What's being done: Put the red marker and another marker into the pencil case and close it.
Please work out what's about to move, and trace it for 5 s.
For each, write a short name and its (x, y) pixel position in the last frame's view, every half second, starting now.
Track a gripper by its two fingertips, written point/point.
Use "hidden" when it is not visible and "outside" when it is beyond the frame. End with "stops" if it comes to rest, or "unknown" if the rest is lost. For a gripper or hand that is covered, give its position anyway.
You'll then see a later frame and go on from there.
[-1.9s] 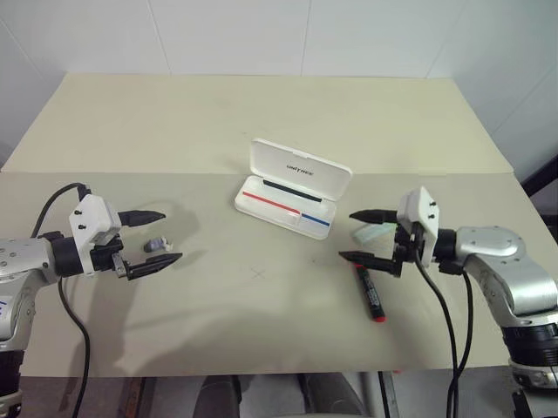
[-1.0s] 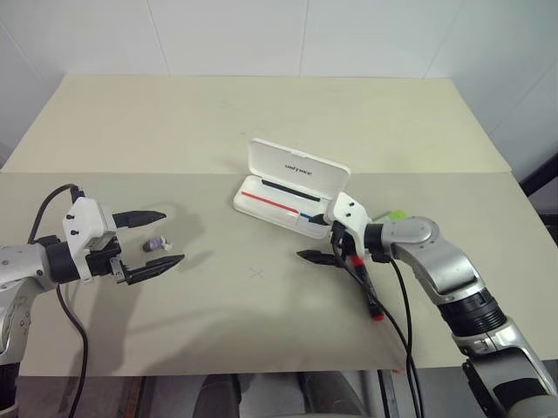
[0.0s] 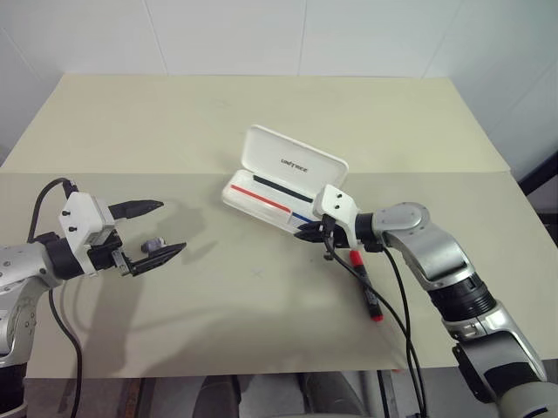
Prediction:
white pencil case: (284, 182) (271, 225) (270, 250) (270, 257) (271, 257) (274, 256) (276, 255) (276, 255) (269, 257) stops
red and black marker: (368, 286) (368, 286) (368, 286) (368, 286) (369, 286) (376, 285) (381, 282) (396, 247) (362, 162) (303, 247) (268, 259)
left gripper: (163, 204)/(187, 244) (169, 206)/(187, 249) (171, 207)/(187, 251) (175, 207)/(190, 252) (183, 210)/(198, 254) (185, 212)/(197, 259) (183, 225)/(189, 275) (181, 226)/(187, 274) (187, 223)/(192, 272) (187, 224)/(193, 272) (185, 227)/(194, 276)
right gripper: (298, 226)/(294, 234) (302, 265)/(302, 275) (302, 282)/(306, 302) (305, 268)/(315, 315) (347, 244)/(348, 286) (361, 260)/(359, 286) (365, 273)/(363, 280) (378, 239)/(380, 247) (347, 147)/(344, 160) (289, 239)/(289, 253) (255, 256)/(259, 266)

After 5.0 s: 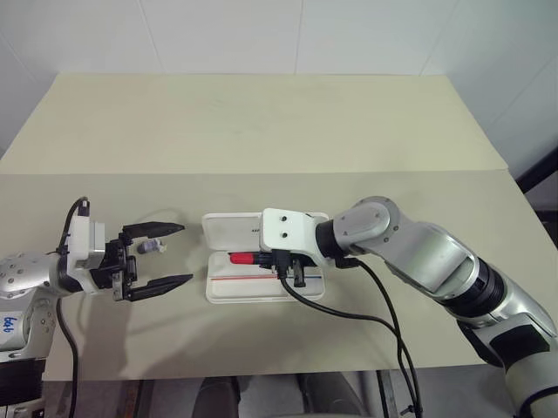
red and black marker: (268, 259) (277, 265) (278, 269) (278, 271) (278, 271) (278, 271) (274, 268) (274, 271) stops
green-capped highlighter: hidden (372, 224) (372, 224) (372, 224) (372, 224) (373, 229) (369, 207) (350, 155) (313, 192) (284, 253) (265, 273)
right gripper: (255, 256)/(259, 266) (252, 250)/(257, 284) (287, 253)/(295, 294) (323, 248)/(333, 291) (340, 230)/(348, 265) (352, 224)/(356, 244) (348, 197)/(347, 212) (332, 136)/(325, 156) (292, 169)/(286, 193) (259, 238)/(257, 258) (238, 265)/(237, 281)

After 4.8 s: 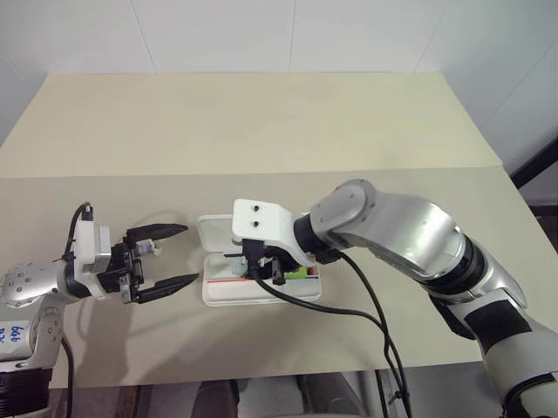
white pencil case: (261, 259) (258, 260) (255, 260) (255, 260) (255, 260) (258, 260) (261, 260) (263, 259) (265, 258) (270, 256) (272, 255)
red and black marker: (277, 272) (275, 272) (273, 273) hidden hidden (275, 264) (277, 262) (279, 261) (282, 261) (286, 260) (288, 259)
green-capped highlighter: (269, 269) (259, 280) (248, 291) (242, 292) (243, 292) (244, 292) (246, 291) (248, 290) (250, 289) (254, 287) (255, 286)
small purple and white eraser: (146, 249) (143, 251) (140, 253) (140, 253) (140, 253) (140, 253) (144, 251) (148, 248) (153, 246) (157, 243) (165, 236)
left gripper: (188, 227)/(199, 275) (184, 231)/(195, 279) (180, 235)/(192, 283) (180, 235)/(191, 283) (179, 234)/(191, 282) (177, 234)/(193, 280) (151, 231)/(168, 273) (128, 230)/(146, 267) (137, 233)/(151, 266) (151, 230)/(160, 259) (161, 229)/(166, 246)
right gripper: (243, 260)/(242, 276) (231, 271)/(229, 289) (218, 282)/(217, 302) (212, 281)/(211, 305) (212, 268)/(212, 311) (226, 259)/(227, 312) (259, 239)/(262, 292) (289, 221)/(294, 275) (294, 218)/(296, 271) (296, 215)/(295, 268) (308, 208)/(305, 260)

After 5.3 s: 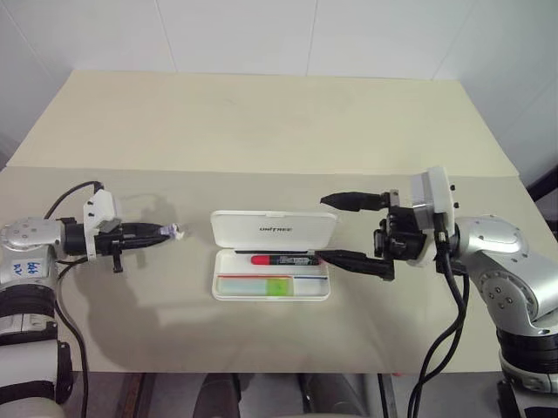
small purple and white eraser: (170, 232) (197, 168) (299, 204) (314, 264) (317, 277) (318, 280) stops
left gripper: (168, 229)/(170, 236) (194, 163)/(197, 175) (295, 197)/(298, 211) (308, 256)/(311, 269) (311, 270)/(315, 282) (319, 268)/(322, 284) (327, 251)/(330, 284) (334, 234)/(339, 285) (301, 200)/(306, 246) (225, 170)/(225, 181) (218, 184)/(218, 187)
right gripper: (320, 200)/(315, 253) (351, 239)/(357, 291) (370, 229)/(371, 278) (385, 224)/(380, 269) (385, 223)/(376, 268) (384, 224)/(374, 268) (385, 223)/(375, 267) (386, 222)/(376, 266) (385, 219)/(379, 264) (383, 214)/(381, 264) (396, 210)/(397, 260)

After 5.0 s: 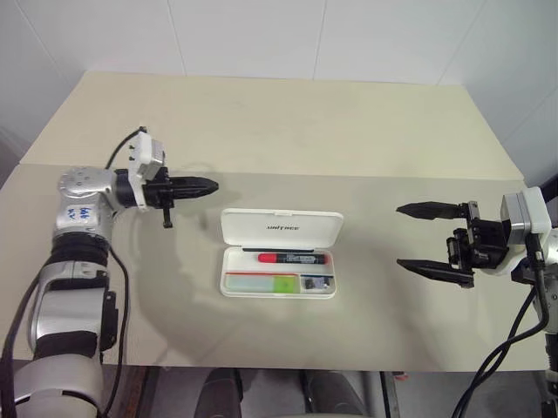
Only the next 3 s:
white pencil case: (278, 253) (278, 253) (278, 270) stops
left gripper: (218, 184)/(218, 187) (244, 211)/(244, 215) (270, 259)/(269, 263) (266, 272)/(264, 275) (277, 245)/(276, 248) (238, 219)/(237, 239) (208, 207)/(207, 256)
right gripper: (396, 210)/(397, 260) (401, 210)/(403, 262) (404, 212)/(405, 265) (402, 215)/(403, 267) (402, 212)/(403, 264) (401, 197)/(400, 246) (407, 187)/(405, 236)

